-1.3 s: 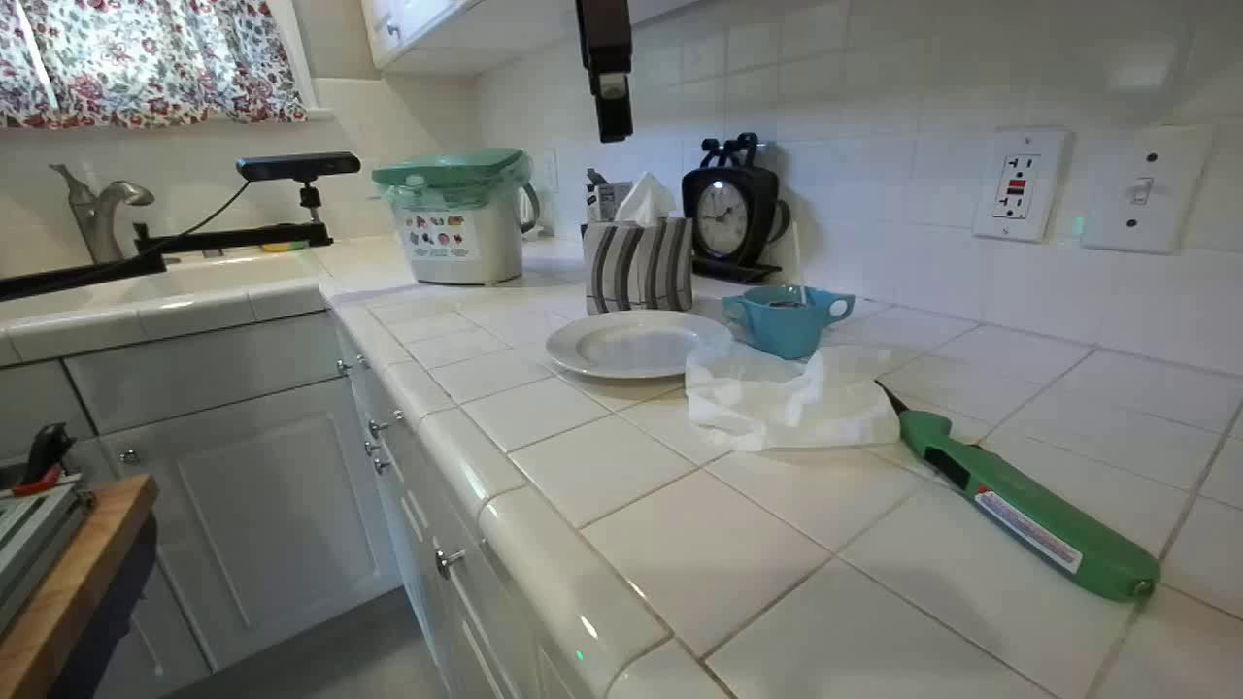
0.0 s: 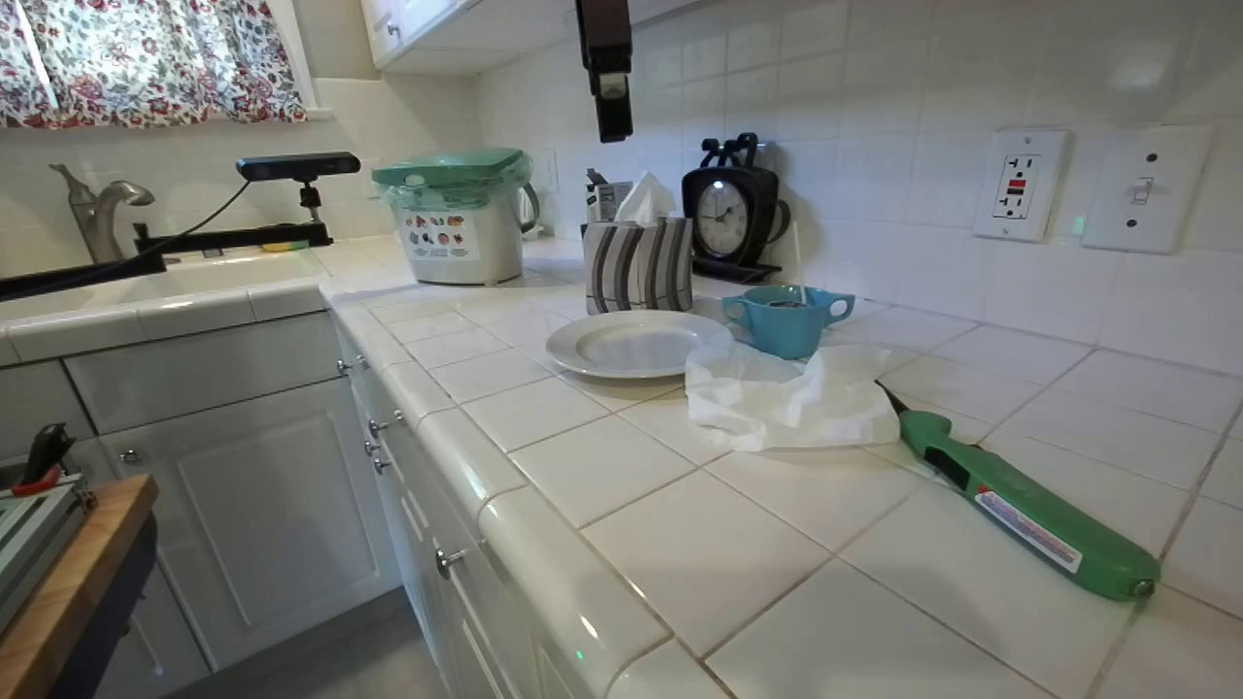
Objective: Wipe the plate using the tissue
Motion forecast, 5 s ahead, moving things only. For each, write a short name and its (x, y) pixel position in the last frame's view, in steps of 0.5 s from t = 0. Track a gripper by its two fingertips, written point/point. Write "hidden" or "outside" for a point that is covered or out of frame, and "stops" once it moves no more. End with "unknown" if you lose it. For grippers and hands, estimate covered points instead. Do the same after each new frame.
white tissue: (787, 398) (787, 398) (787, 398) (787, 398) (787, 398) (787, 398) (787, 399) (787, 397) (748, 356) (680, 301) (660, 313)
gripper: (621, 137)/(616, 143) (623, 143)/(618, 148) (696, 252)/(683, 239) (749, 318)/(733, 296) (767, 361)/(754, 330) (774, 393)/(760, 357) (776, 410)/(768, 389) (775, 398)/(775, 398) (754, 323)/(754, 323) (655, 255)/(655, 255) (651, 286)/(651, 285)

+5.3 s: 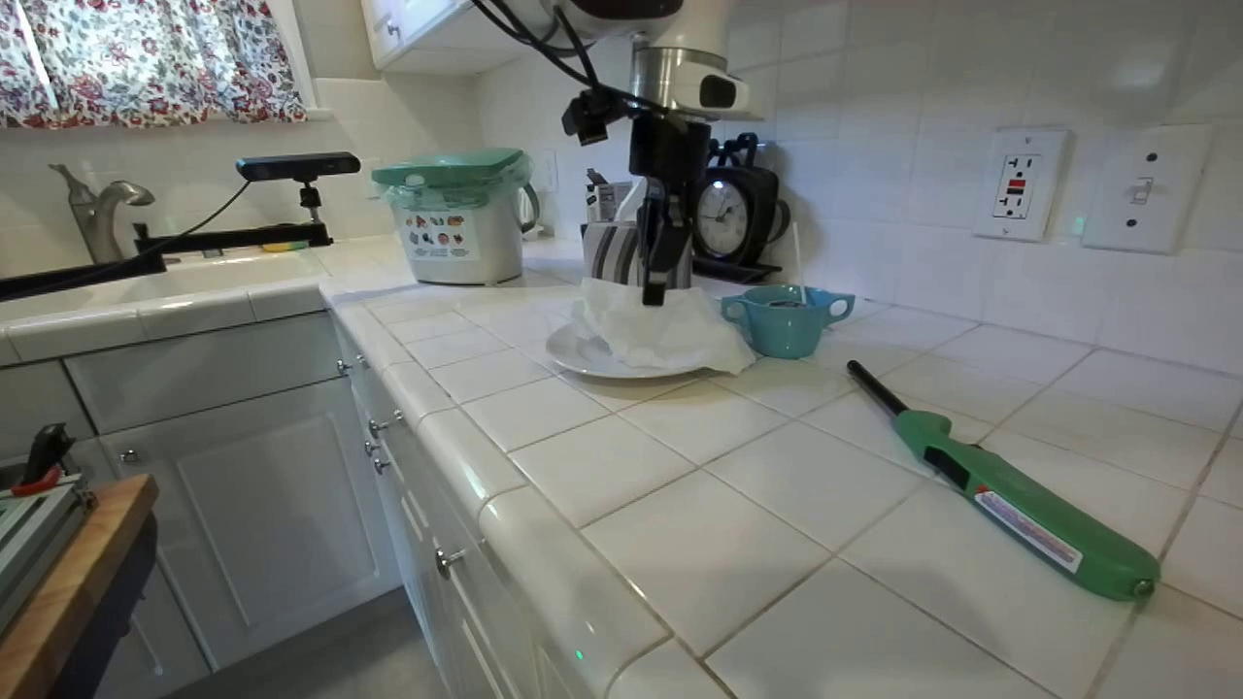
gripper: (654, 307)/(654, 306) (659, 314)/(659, 314) (672, 334)/(671, 334) (677, 325)/(676, 324) (657, 326)/(656, 326) (641, 323)/(641, 323) (619, 340)/(618, 340) (636, 358)/(635, 357) (649, 356)/(649, 356) (668, 345)/(667, 345) (639, 331)/(639, 331)

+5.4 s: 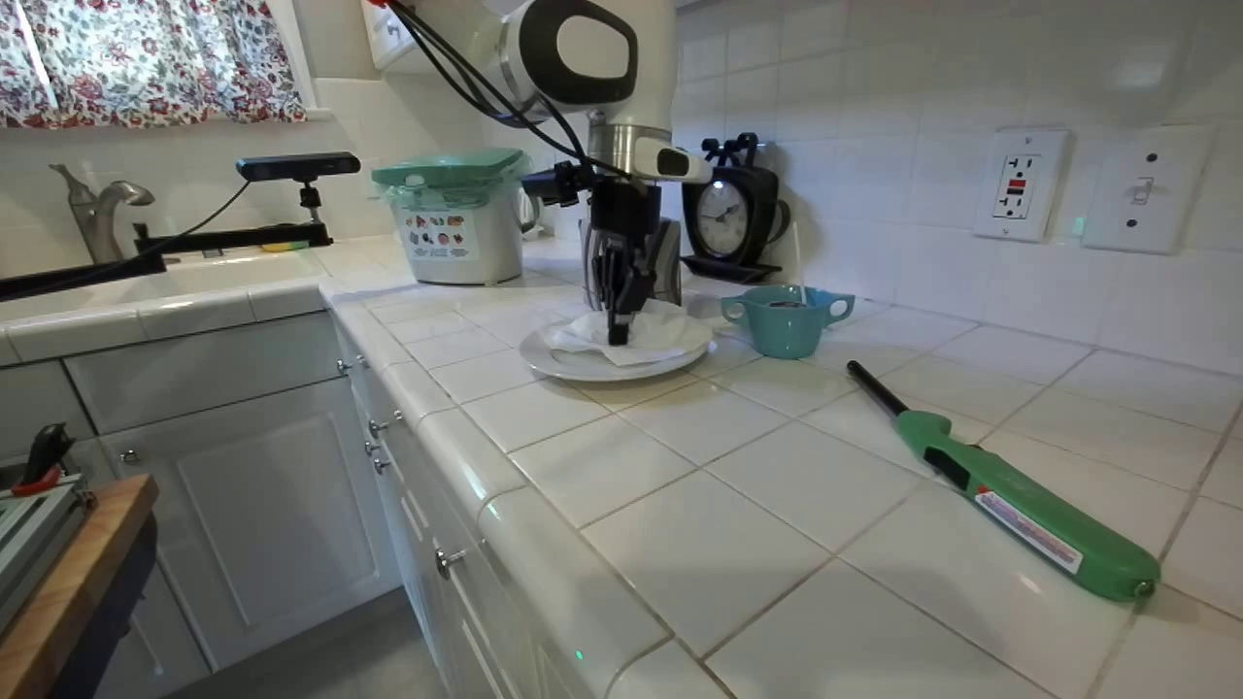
white tissue: (627, 334) (623, 338) (603, 339) (600, 349) (614, 355) (651, 348) (660, 337) (640, 323) (619, 329) (608, 338) (616, 343)
gripper: (619, 344)/(619, 344) (617, 344)/(617, 344) (584, 338)/(584, 337) (578, 362)/(578, 362) (595, 371)/(595, 371) (640, 367)/(640, 367) (660, 349)/(660, 348) (634, 334)/(634, 334) (610, 334)/(610, 333) (591, 348)/(591, 348) (599, 359)/(598, 358)

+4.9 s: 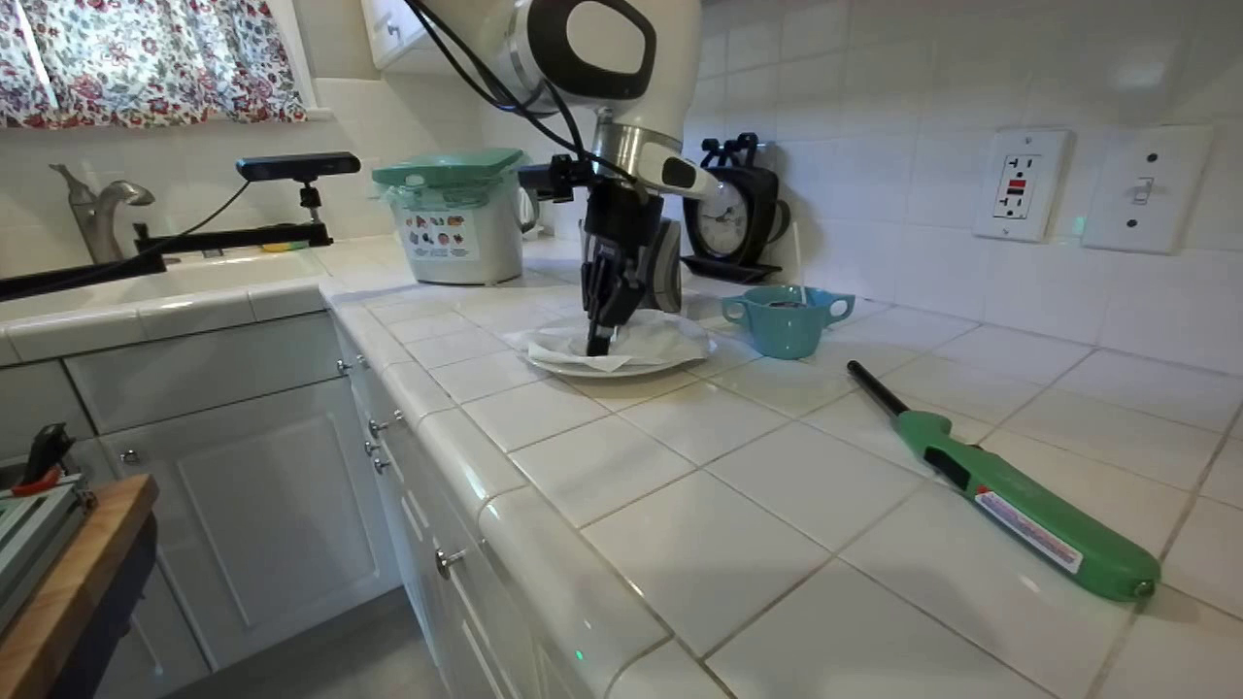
white tissue: (612, 344) (644, 339) (668, 333) (663, 326) (683, 332) (719, 354) (754, 377) (776, 391) stops
gripper: (597, 358)/(597, 358) (624, 360)/(624, 360) (662, 349)/(662, 348) (642, 335)/(642, 335) (687, 296)/(687, 296) (719, 295)/(719, 295) (774, 342)/(774, 342) (779, 403)/(779, 403) (798, 405)/(792, 395) (744, 227)/(730, 230) (667, 143)/(647, 161)

